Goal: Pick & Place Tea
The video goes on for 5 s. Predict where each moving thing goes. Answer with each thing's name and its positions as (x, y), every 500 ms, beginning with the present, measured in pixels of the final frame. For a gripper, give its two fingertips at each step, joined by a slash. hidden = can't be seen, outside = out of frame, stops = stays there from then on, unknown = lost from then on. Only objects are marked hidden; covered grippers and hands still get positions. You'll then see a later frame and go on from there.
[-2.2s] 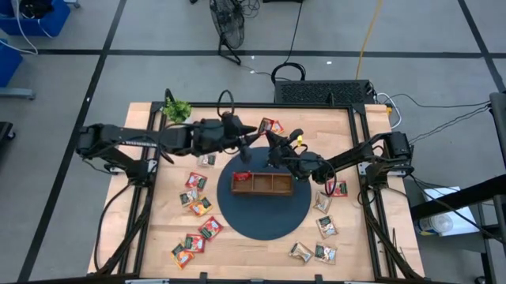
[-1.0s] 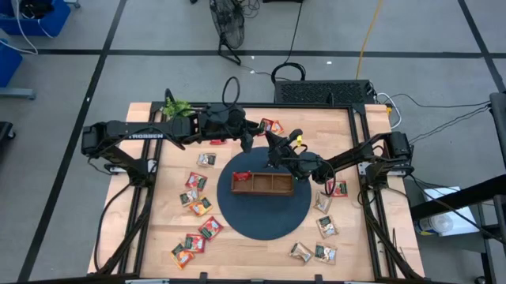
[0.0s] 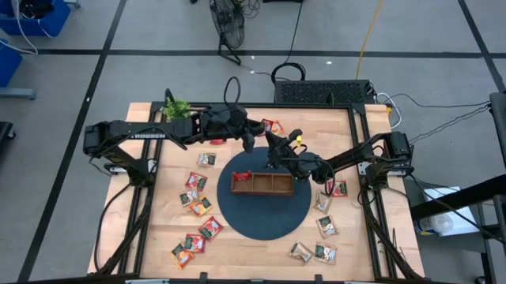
red tea packet: (267, 126) (258, 144) (249, 162) (241, 176) hidden hidden (244, 179) stops
robot's left gripper: (262, 124)/(265, 128) (262, 126)/(263, 128) (252, 132)/(252, 132) (233, 179)/(233, 179) (241, 180)/(241, 180) (242, 177)/(241, 178) (242, 173)/(242, 174) (237, 164)/(237, 172) (217, 132)/(220, 140) (211, 136)/(214, 143) (211, 139)/(213, 147)
robot's right gripper: (266, 131)/(266, 131) (266, 132)/(266, 132) (263, 141)/(264, 140) (268, 152)/(269, 150) stops

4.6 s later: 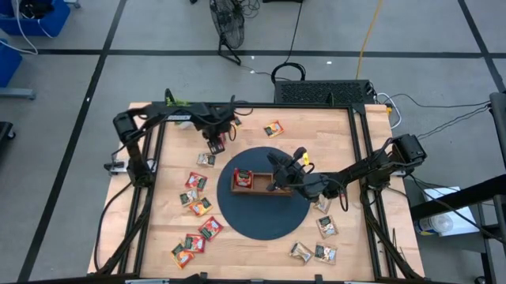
red tea packet: (217, 137) (208, 139) (207, 140) (207, 140) (206, 140) hidden (221, 144) (224, 160) (229, 185) (233, 195) (235, 194)
robot's left gripper: (211, 137)/(213, 145) (211, 139)/(214, 146) (206, 135)/(209, 143) (206, 135)/(208, 143) (203, 139)/(204, 147) (202, 140)/(204, 147) (206, 145)/(206, 146) (234, 172)/(234, 173) (231, 200)/(230, 201) (235, 198)/(234, 199) (239, 196)/(238, 197)
robot's right gripper: (268, 154)/(269, 152) (268, 154)/(269, 152) (268, 154)/(269, 153) (268, 154)/(269, 153) (267, 154)/(268, 153) (267, 155)/(268, 153) (267, 155)/(268, 153) (261, 161)/(262, 160) (254, 192)/(253, 188) (251, 189)/(248, 178) (250, 190)/(248, 180)

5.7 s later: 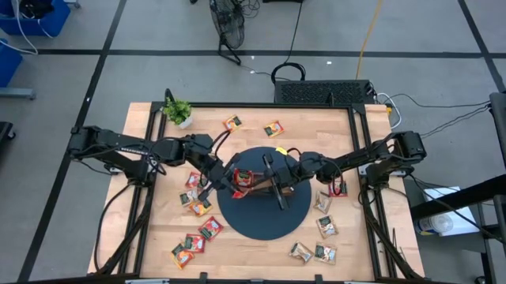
red tea packet: (240, 192) (241, 187) (243, 183) stops
robot's left gripper: (242, 194)/(241, 195) (248, 183)/(245, 188) (252, 157)/(253, 164) (257, 171)/(256, 178) (265, 176)/(264, 182) (265, 177)/(265, 180) (263, 176)/(263, 176) (242, 177)/(242, 177) (245, 181)/(245, 181) (246, 178)/(246, 179) (246, 175)/(246, 176)
robot's right gripper: (250, 190)/(250, 188) (256, 176)/(256, 176) (267, 175)/(267, 175) (259, 178)/(259, 178) (260, 178)/(260, 178) (259, 178)/(259, 178) (265, 181)/(265, 181) (264, 180)/(264, 180) (258, 179)/(258, 178) stops

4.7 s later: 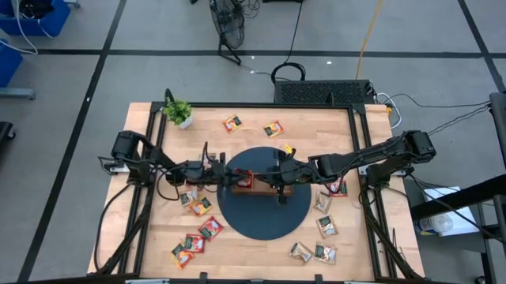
robot's left gripper: (246, 177)/(246, 178) (246, 174)/(247, 177) (246, 172)/(246, 175) (248, 173)/(248, 174) (247, 165)/(245, 176) (250, 166)/(248, 177) (245, 171)/(243, 179) (245, 171)/(244, 175) (240, 183)/(240, 183) (241, 184)/(241, 184) (245, 185)/(245, 185)
robot's right gripper: (258, 179)/(258, 179) (258, 178)/(258, 177) (256, 177)/(257, 171) (260, 179)/(261, 173) (265, 188)/(265, 182) (267, 193)/(267, 187) stops

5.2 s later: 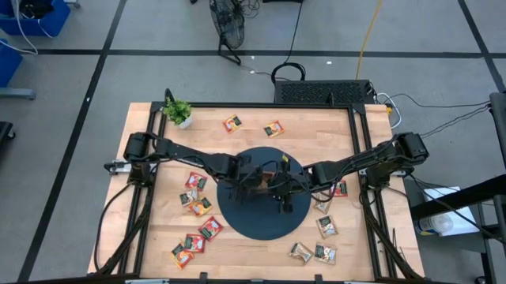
robot's left gripper: (246, 179)/(246, 180) (248, 181)/(248, 181) (244, 188)/(244, 188) (241, 187)/(241, 187) (244, 186)/(244, 187) (244, 188)/(244, 188) (246, 177)/(246, 179) (241, 170)/(241, 173) stops
robot's right gripper: (268, 193)/(268, 187) (268, 193)/(268, 187) (268, 193)/(268, 187) (268, 193)/(268, 187) (268, 193)/(268, 187) (268, 193)/(268, 187) (284, 189)/(285, 183) (325, 189)/(332, 184) (331, 190)/(341, 187) (336, 190)/(340, 188) (323, 178)/(323, 178)

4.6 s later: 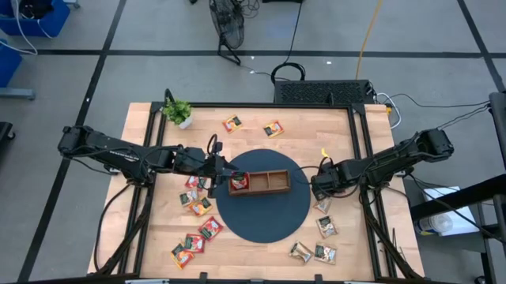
red tea packet: hidden hidden hidden (266, 166) (265, 166) (264, 167) (264, 167) (256, 166) (248, 170) (242, 178) (240, 181)
robot's left gripper: (240, 170)/(239, 177) (242, 166)/(242, 173) (255, 159)/(256, 165) (259, 156)/(261, 160) (260, 156)/(262, 160) (265, 160)/(267, 164) (265, 159)/(267, 164) (263, 161)/(263, 161) (244, 184)/(244, 184) (239, 183)/(239, 183) (239, 181)/(239, 182)
robot's right gripper: (337, 189)/(338, 188) (313, 175)/(313, 175) (275, 169)/(275, 168) (265, 166)/(265, 166) (264, 166)/(264, 166) (264, 166)/(264, 166) (264, 166)/(264, 166) (263, 168)/(264, 165) (268, 170)/(272, 162) (272, 172)/(276, 164) (272, 171)/(275, 163)

